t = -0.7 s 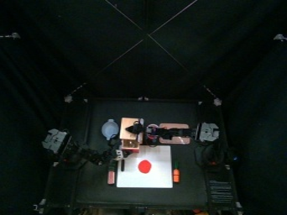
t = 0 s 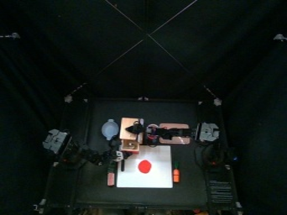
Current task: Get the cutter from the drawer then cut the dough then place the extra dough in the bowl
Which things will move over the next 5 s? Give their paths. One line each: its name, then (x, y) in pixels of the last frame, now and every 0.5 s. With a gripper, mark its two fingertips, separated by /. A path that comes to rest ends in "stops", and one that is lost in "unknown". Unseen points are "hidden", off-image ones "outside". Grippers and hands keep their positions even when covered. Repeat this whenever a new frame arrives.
left gripper: (132, 154)/(132, 153) (131, 154)/(130, 153) (129, 154)/(129, 153) (127, 153)/(127, 152) (121, 149)/(121, 147) (121, 143)/(121, 140) stops
right gripper: (125, 128)/(125, 130) (125, 128)/(125, 130) (125, 128)/(125, 130) (125, 128)/(125, 130) (125, 128)/(125, 130) (126, 134)/(126, 136) (128, 140)/(128, 144) (128, 142)/(128, 147) stops

